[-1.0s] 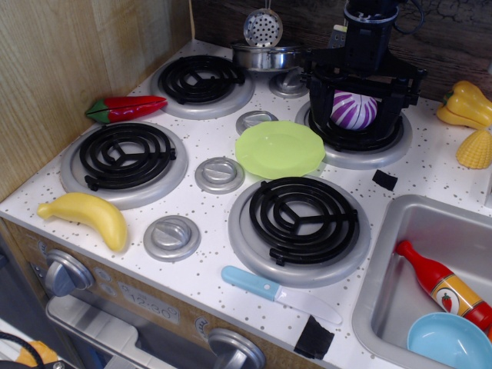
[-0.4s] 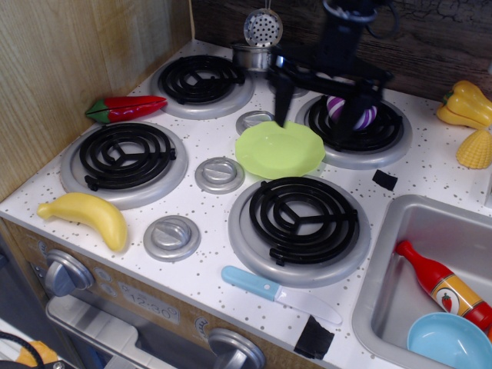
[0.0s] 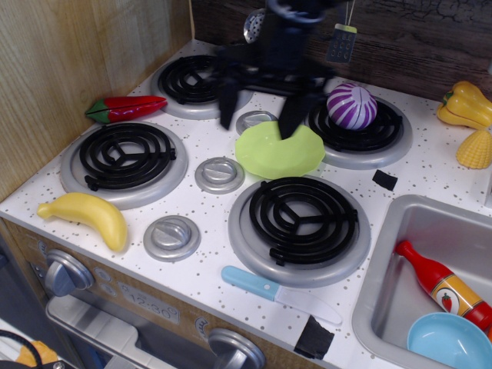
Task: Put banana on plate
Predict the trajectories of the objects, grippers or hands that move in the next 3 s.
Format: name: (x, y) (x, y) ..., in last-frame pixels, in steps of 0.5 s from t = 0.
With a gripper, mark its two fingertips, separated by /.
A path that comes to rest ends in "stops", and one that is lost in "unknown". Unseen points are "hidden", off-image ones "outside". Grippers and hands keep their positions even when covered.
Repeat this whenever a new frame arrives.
yellow toy banana: (89, 214) (89, 214) (89, 214) (90, 210) (109, 184) (211, 119) (258, 105)
black robot gripper: (225, 128)/(285, 139) (124, 182)/(189, 179) (78, 214)/(141, 207) (73, 232)/(127, 223) (91, 211)/(136, 206) (192, 145)/(234, 143) (241, 133)/(280, 131)

